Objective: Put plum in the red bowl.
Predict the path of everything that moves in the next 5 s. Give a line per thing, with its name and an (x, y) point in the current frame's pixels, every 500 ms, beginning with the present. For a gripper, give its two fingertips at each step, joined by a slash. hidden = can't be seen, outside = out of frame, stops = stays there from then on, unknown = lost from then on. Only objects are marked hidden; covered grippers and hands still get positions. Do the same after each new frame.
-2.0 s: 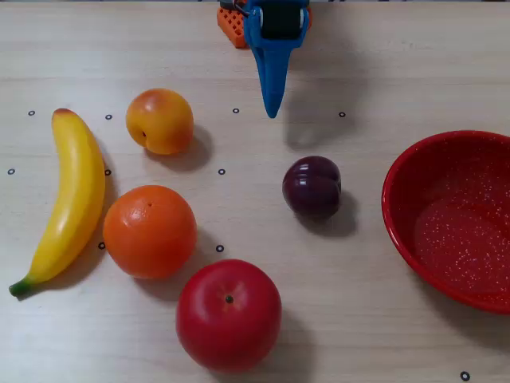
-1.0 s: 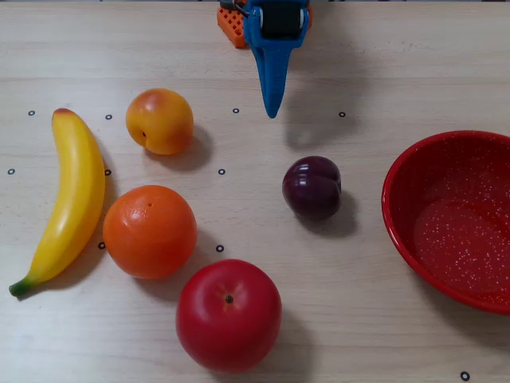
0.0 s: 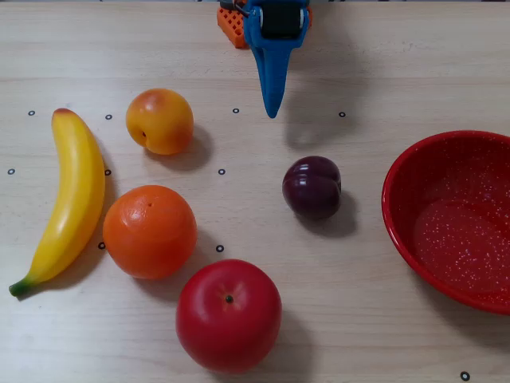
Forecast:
blue robot gripper: (273, 117)/(272, 113) (273, 117)/(272, 113) (277, 117)/(275, 115) (281, 118)/(278, 116) (285, 114)/(282, 113) (291, 104)/(287, 103) (297, 109)/(292, 108) (302, 124)/(296, 121) (294, 147)/(277, 120) (326, 165)/(299, 112) (332, 186)/(306, 123)

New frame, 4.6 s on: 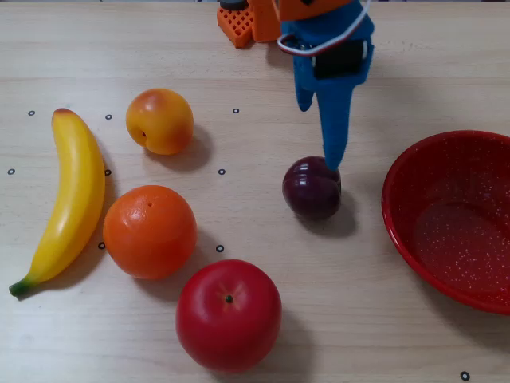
dark purple plum: (312, 188) (312, 188) (312, 188) (312, 188) (312, 188) (311, 189) (309, 191) (306, 194) (296, 203) (298, 202) (301, 199)
blue robot gripper: (332, 168)/(304, 110) (332, 191)/(307, 126) (331, 213)/(310, 141) (331, 224)/(310, 150) (330, 234)/(311, 159) (329, 243)/(311, 166) (330, 247)/(312, 169) (330, 251)/(313, 171) (331, 252)/(313, 172) (317, 259)/(303, 174) (308, 263)/(296, 175)

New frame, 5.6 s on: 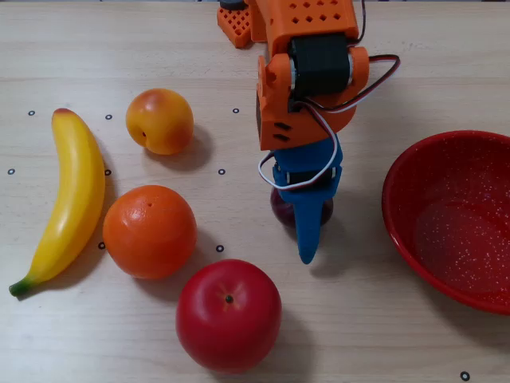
dark purple plum: (302, 199) (302, 199) (303, 200) (303, 201) (303, 202) (303, 203) (303, 204) (302, 199) (304, 176) (308, 146) (352, 128)
blue robot gripper: (307, 263)/(294, 175) (307, 263)/(294, 175) (308, 264)/(295, 176) (307, 261)/(295, 177) (307, 258)/(295, 177) (306, 255)/(296, 178) (307, 253)/(296, 179) (306, 247)/(295, 173) (308, 225)/(295, 156) (314, 196)/(297, 132) (366, 177)/(329, 118)

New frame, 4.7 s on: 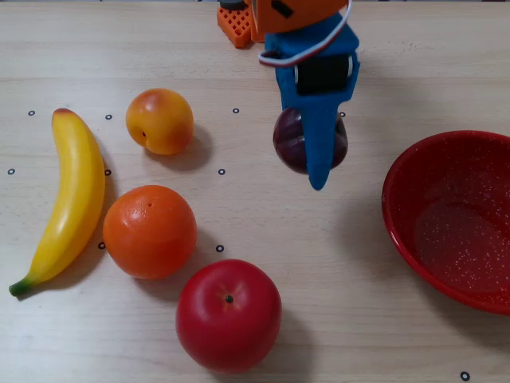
dark purple plum: (311, 138) (379, 120) (490, 76) (504, 156) (505, 174) (500, 209) (475, 221) (438, 210) (440, 222) (442, 234) (440, 222)
blue robot gripper: (317, 189)/(300, 125) (398, 169)/(349, 113) (508, 117)/(450, 97) (508, 187)/(465, 168) (508, 202)/(468, 186) (508, 212)/(464, 190) (500, 204)/(456, 182) (482, 188)/(446, 172) (406, 132)/(384, 124) (330, 77)/(322, 75) (289, 47)/(286, 46)

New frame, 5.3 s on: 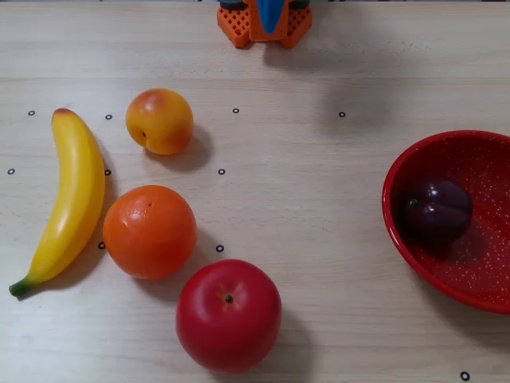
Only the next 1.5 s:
dark purple plum: (437, 211) (439, 226) (439, 223) (438, 220)
blue robot gripper: (270, 32)/(269, 31) (270, 77)/(269, 75) (274, 97)/(273, 95) (277, 117)/(277, 114)

